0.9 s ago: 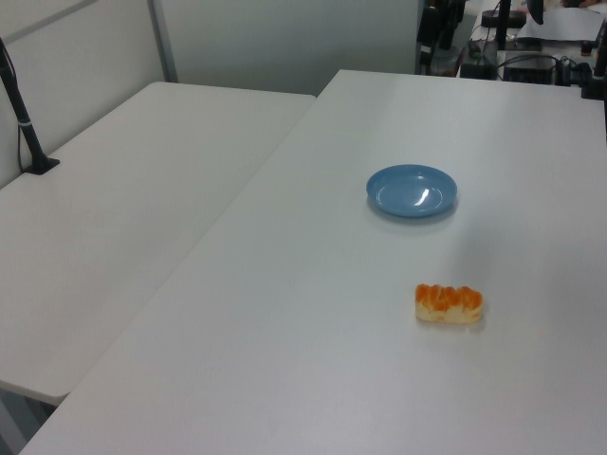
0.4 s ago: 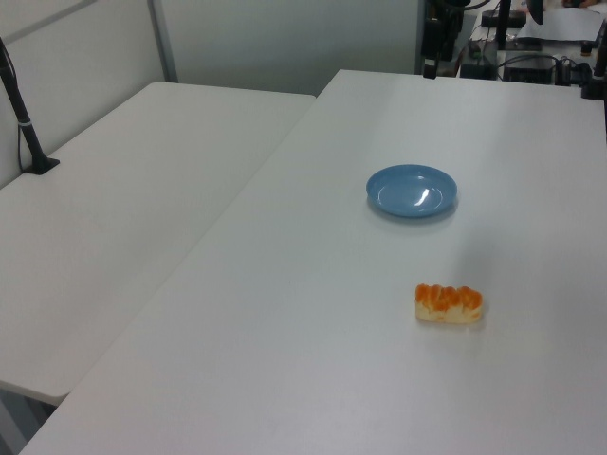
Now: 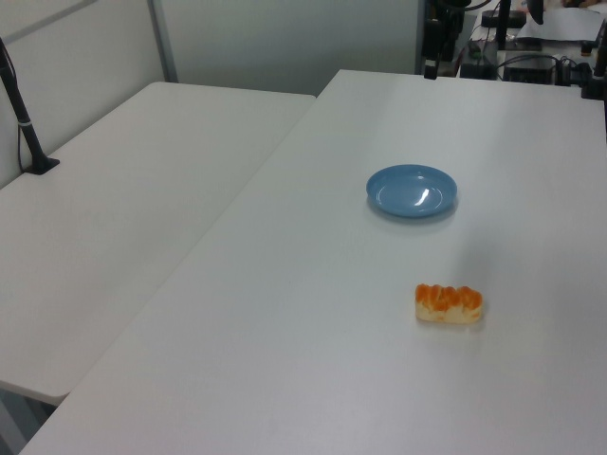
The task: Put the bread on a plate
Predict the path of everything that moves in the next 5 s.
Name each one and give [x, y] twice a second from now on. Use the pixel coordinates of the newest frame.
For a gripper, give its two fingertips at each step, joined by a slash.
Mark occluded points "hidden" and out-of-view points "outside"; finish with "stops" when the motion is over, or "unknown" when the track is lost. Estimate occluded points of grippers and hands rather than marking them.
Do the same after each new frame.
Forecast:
orange-topped bread roll: [449, 304] [449, 304] [449, 304] [449, 304] [449, 304] [449, 304] [449, 304] [449, 304] [449, 304] [430, 279] [404, 209]
gripper: [445, 63]/[430, 80] [445, 63]/[430, 80] [445, 64]/[431, 81] [446, 85]/[433, 103] [454, 146]/[449, 167] [447, 215]/[445, 242] [453, 255]/[450, 284] [447, 275]/[442, 308] [448, 290]/[446, 318] [435, 287]/[432, 301] [403, 210]/[396, 221]

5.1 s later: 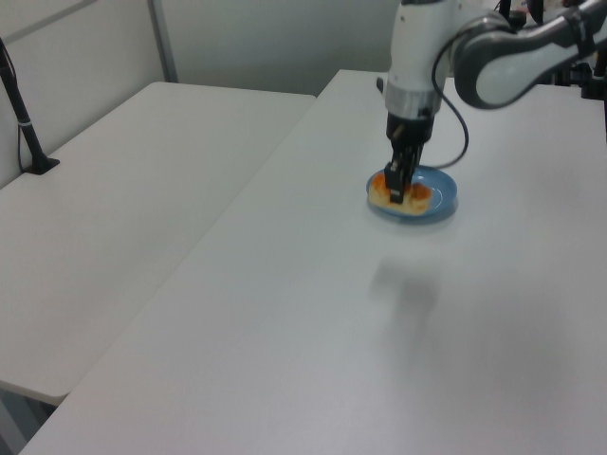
orange-topped bread roll: [399, 194] [409, 122] [402, 139] [405, 161] [401, 180] [399, 192] stops
gripper: [403, 195]/[396, 206] [413, 119]/[405, 129] [405, 138]/[398, 146] [410, 160]/[402, 168] [405, 178]/[398, 187] [412, 170]/[397, 191] [416, 138]/[399, 159] [462, 54]/[443, 71] [487, 5]/[471, 15] [459, 23]/[446, 36] [448, 43]/[432, 59]

